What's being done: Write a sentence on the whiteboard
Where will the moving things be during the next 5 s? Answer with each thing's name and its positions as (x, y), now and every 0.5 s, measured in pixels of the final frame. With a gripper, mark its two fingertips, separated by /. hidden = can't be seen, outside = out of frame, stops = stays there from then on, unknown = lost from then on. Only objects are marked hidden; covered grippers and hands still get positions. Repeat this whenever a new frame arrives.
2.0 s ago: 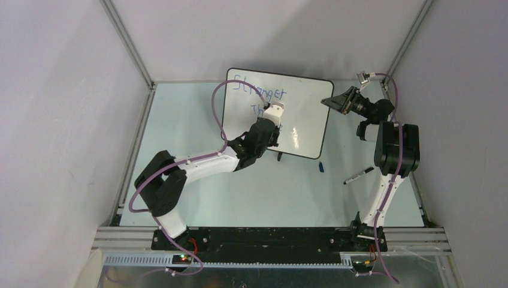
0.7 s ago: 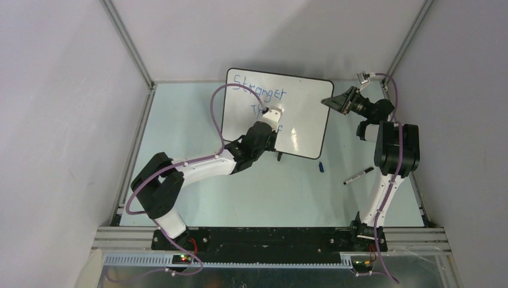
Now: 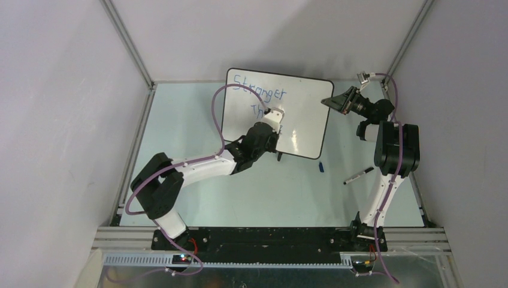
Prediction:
robot's left gripper: (277, 135)/(278, 136) (276, 131)/(277, 131) (276, 131)/(277, 132) (276, 131)/(277, 131) (276, 130)/(277, 130) (276, 130)/(277, 130) (275, 133)/(276, 133) (275, 129)/(276, 129) (266, 109)/(268, 110) (257, 123)/(258, 123) (254, 128)/(256, 128)

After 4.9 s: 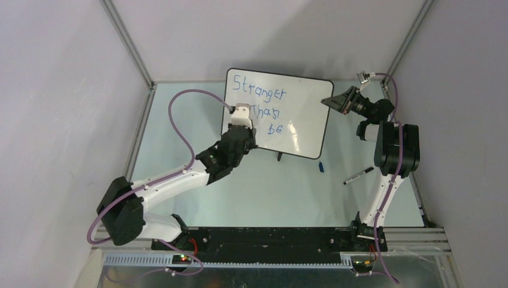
robot's left gripper: (253, 129)/(254, 129) (271, 132)/(272, 132) (284, 128)/(285, 128) (281, 128)/(283, 129) (283, 126)/(284, 126) (283, 127)/(284, 128) (283, 128)/(284, 128) (282, 127)/(283, 128) (281, 128)/(282, 129) (279, 132)/(281, 133) (278, 138)/(279, 138)

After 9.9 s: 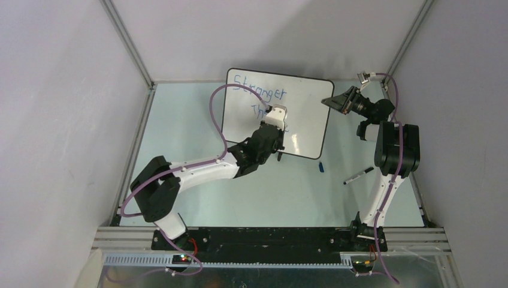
robot's left gripper: (282, 130)/(283, 130) (281, 129)/(282, 129) (284, 134)/(285, 134) (285, 138)/(286, 138) (286, 138)/(287, 139) stops

